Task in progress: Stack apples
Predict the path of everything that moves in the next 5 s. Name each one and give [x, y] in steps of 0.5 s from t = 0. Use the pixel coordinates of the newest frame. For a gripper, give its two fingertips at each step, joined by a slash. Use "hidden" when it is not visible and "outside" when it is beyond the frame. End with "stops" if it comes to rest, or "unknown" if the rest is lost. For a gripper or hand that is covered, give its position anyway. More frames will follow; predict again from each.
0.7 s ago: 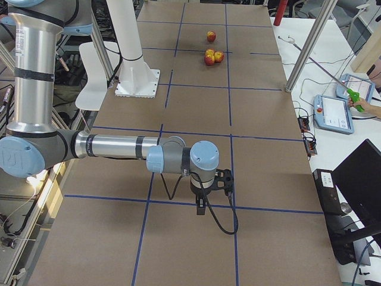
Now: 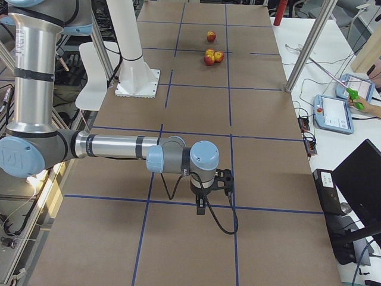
red-yellow apple: [211, 36] [211, 36] [211, 36] [211, 36] [211, 36] [211, 36] [212, 35] [212, 34] [216, 40] [216, 45] [214, 48]
robot's left gripper: outside outside/[214, 1] [216, 20]/[214, 24] [215, 32]/[211, 37] [214, 35]/[210, 40] [214, 36]/[210, 42] [214, 39]/[210, 45] [214, 38]/[211, 42] [220, 42]/[218, 46] [217, 50]/[215, 54] [216, 52]/[214, 56]

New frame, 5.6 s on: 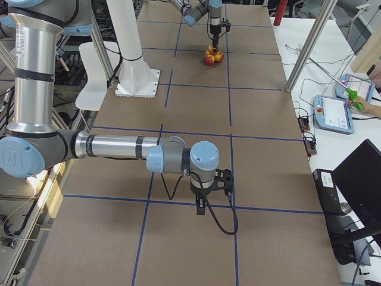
robot's left gripper: [216, 50]/[214, 56] [216, 50]/[214, 55] [221, 35]/[220, 41] [223, 10]/[220, 15] outside/[217, 3] outside/[213, 2] outside/[211, 1] stops

